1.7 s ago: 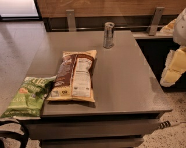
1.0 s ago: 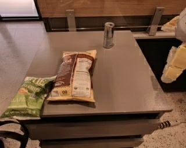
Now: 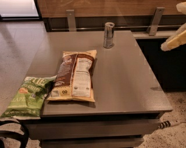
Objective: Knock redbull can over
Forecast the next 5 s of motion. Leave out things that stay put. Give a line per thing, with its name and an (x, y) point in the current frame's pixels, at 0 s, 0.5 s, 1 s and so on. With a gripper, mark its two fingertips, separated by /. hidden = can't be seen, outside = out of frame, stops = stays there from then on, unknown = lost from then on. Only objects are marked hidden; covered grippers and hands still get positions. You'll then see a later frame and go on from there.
robot gripper with yellow fingers: (163, 48)/(177, 6) (152, 43)/(171, 8) (148, 41)/(167, 9) (143, 39)/(164, 13) (135, 37)/(158, 16) (129, 36)/(148, 18) (121, 37)/(138, 21) (114, 38)/(130, 23) (109, 38)/(125, 24) (105, 38)/(121, 24) (104, 39)/(120, 26)

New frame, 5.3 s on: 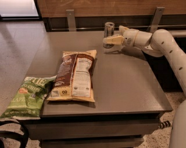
silver Red Bull can: (109, 35) (109, 35) (109, 35) (109, 34) (108, 34) (111, 32) (118, 28) (122, 30) (123, 32) (117, 39) (113, 44)
robot gripper with yellow fingers: (104, 41)/(120, 27) (103, 39)/(116, 28) (103, 36)/(110, 30) (103, 35)/(108, 30) (103, 34)/(108, 30) (106, 32)/(110, 27) (112, 30)/(116, 25) (116, 32)/(119, 26) (117, 35)/(119, 29) (112, 43)/(114, 37) (107, 48)/(110, 41)

